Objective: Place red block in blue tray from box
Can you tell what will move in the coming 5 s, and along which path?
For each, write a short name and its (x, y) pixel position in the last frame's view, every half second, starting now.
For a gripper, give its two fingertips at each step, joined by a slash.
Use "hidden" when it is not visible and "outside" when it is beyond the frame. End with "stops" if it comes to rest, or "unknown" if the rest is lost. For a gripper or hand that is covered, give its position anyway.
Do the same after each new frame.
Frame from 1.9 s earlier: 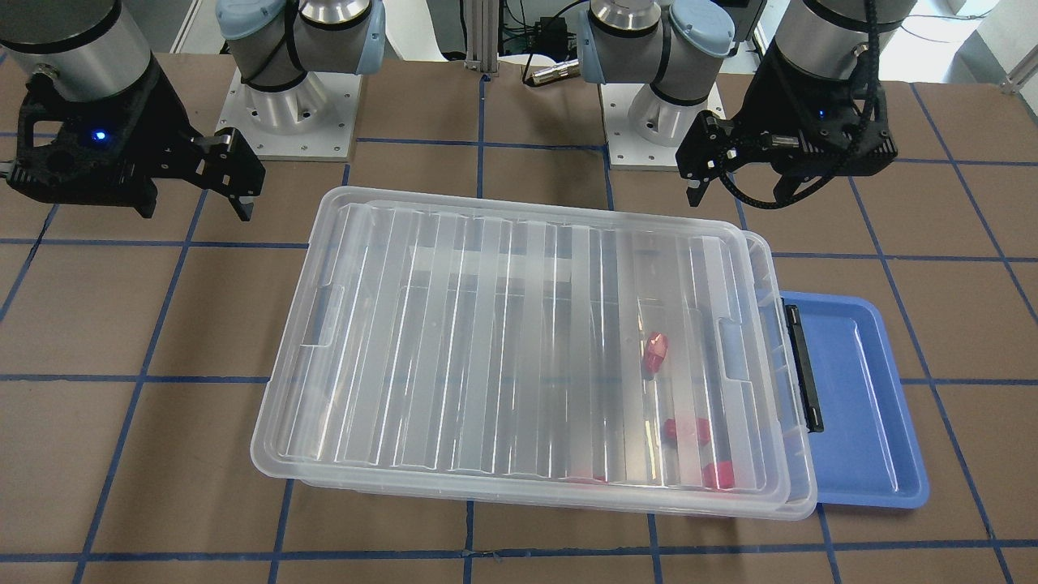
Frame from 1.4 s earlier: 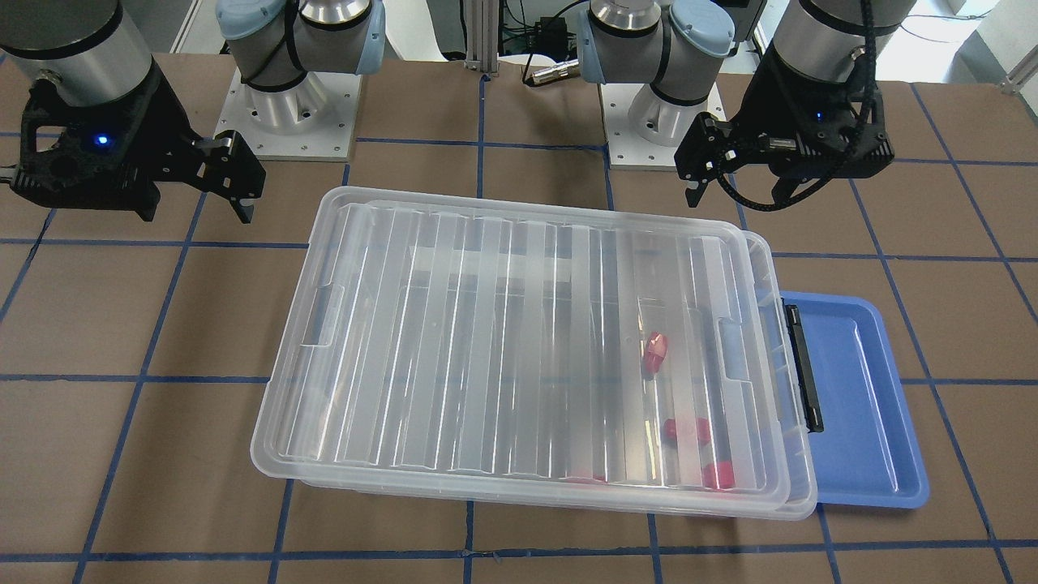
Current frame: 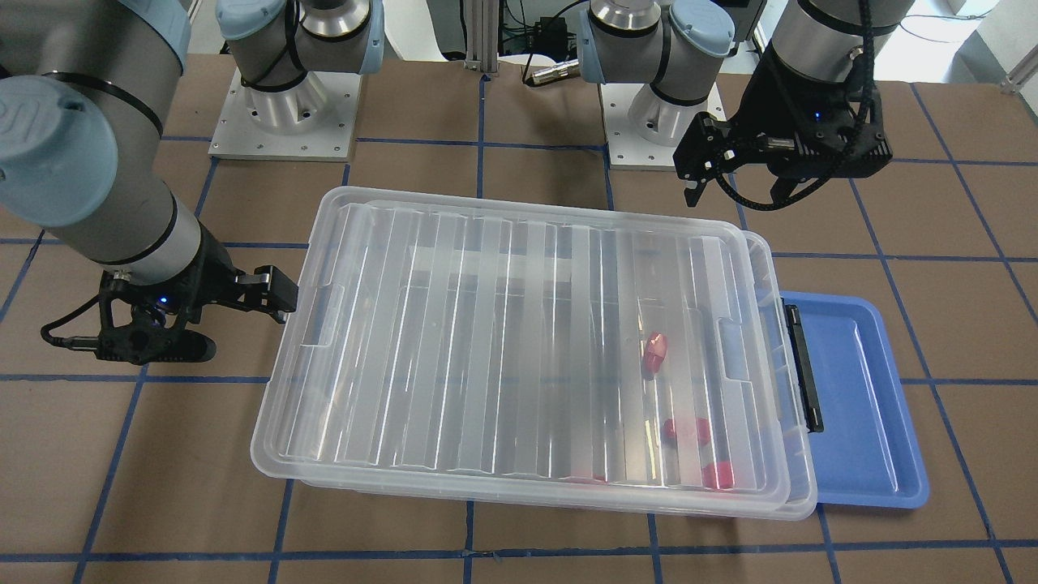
clear ribbed plastic lid: (525, 347) (524, 347) (523, 347) (522, 347) (508, 347) (480, 346) (457, 345) (436, 344) (413, 343) (390, 343) (378, 342)
left gripper: (287, 320)/(292, 303) (292, 329)/(296, 313) (297, 339)/(300, 324) (301, 348)/(305, 334) (289, 349)/(292, 334) (258, 351)/(261, 337) (235, 351)/(238, 337) (214, 350)/(217, 336) (190, 350)/(194, 335) (167, 349)/(171, 334) (155, 348)/(159, 334)

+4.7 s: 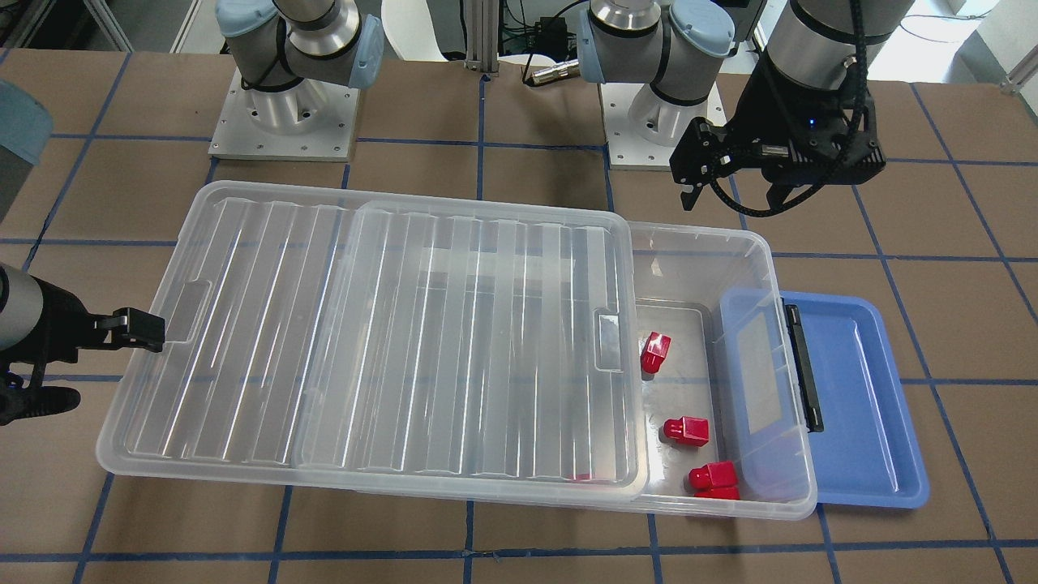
left gripper: (157, 349)/(162, 334) (153, 348)/(158, 334) (148, 347)/(153, 333) (143, 344)/(149, 329) (145, 330)/(151, 313) (157, 303)/(165, 285) (169, 276)/(179, 257) (176, 264)/(186, 245) stops
right gripper: (688, 209)/(684, 191) (687, 210)/(684, 192) (686, 211)/(683, 193) (685, 212)/(682, 195) (681, 226)/(678, 208) (673, 255)/(670, 237) (665, 283)/(663, 266) (656, 308)/(655, 289) (650, 324)/(651, 304) (647, 334)/(649, 315) (645, 345)/(647, 325)

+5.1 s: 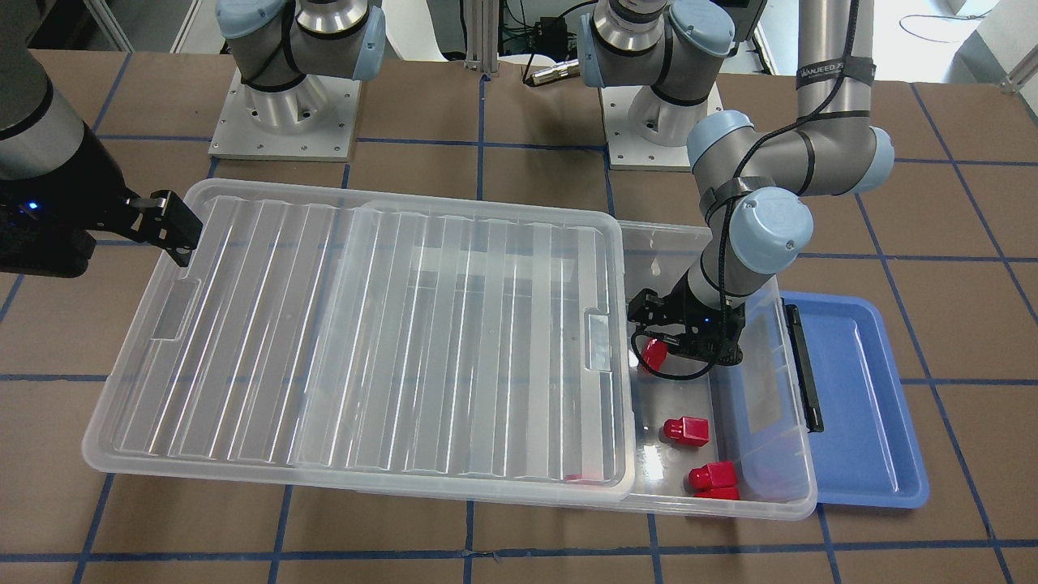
red block: (654, 352) (654, 352) (654, 352) (663, 350) (680, 346) (725, 349) (789, 359) (853, 368) (851, 378) (834, 388) (832, 389)
left gripper: (183, 266)/(193, 247) (189, 267)/(198, 248) (194, 267)/(202, 249) (196, 270)/(204, 252) (195, 274)/(204, 255) (192, 280)/(201, 261) (186, 288)/(196, 269) (181, 295)/(191, 278) (147, 302)/(155, 285) (106, 309)/(112, 293) (113, 312)/(119, 296)
right gripper: (644, 347)/(647, 328) (646, 349)/(650, 331) (648, 351)/(654, 334) (658, 349)/(663, 333) (675, 344)/(679, 328) (719, 347)/(723, 331) (783, 355)/(786, 339) (846, 363)/(849, 347) (847, 371)/(851, 354) (834, 379)/(838, 361) (819, 338)/(821, 320)

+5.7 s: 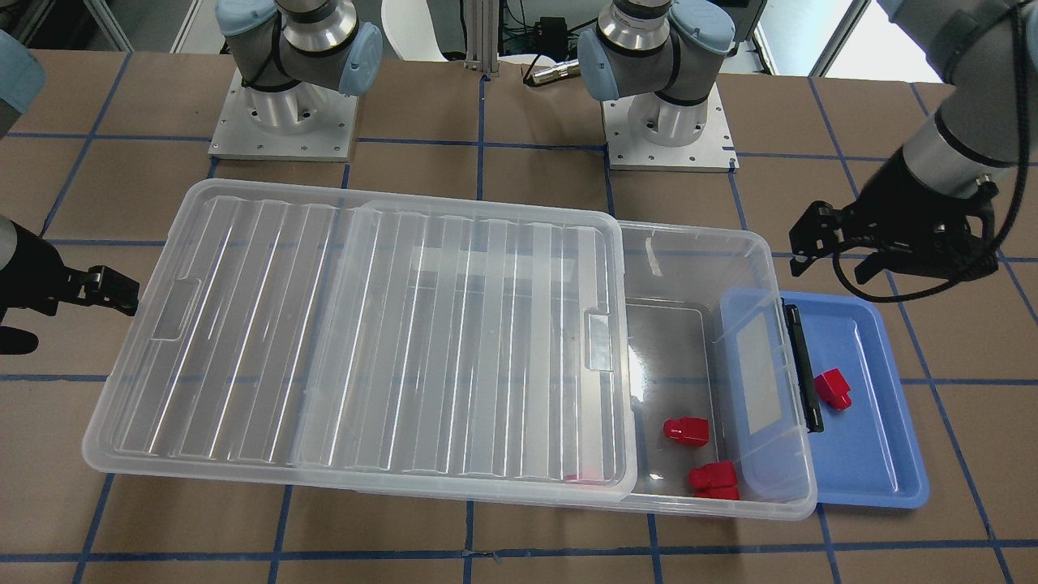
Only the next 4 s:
clear ribbed plastic lid: (370, 341) (399, 342) (440, 344) (477, 346) (500, 346) (522, 346) (529, 347) (537, 349) (542, 350)
left gripper: (131, 315)/(138, 298) (163, 317)/(169, 301) (203, 320)/(210, 305) (243, 319)/(249, 305) (268, 319)/(273, 304) (292, 318)/(296, 303) (279, 308)/(285, 291) (266, 298)/(273, 278) (256, 290)/(264, 269)
right gripper: (798, 276)/(796, 258) (722, 241)/(720, 222) (681, 208)/(678, 190) (693, 213)/(690, 195) (698, 217)/(695, 198) (702, 221)/(699, 201) stops

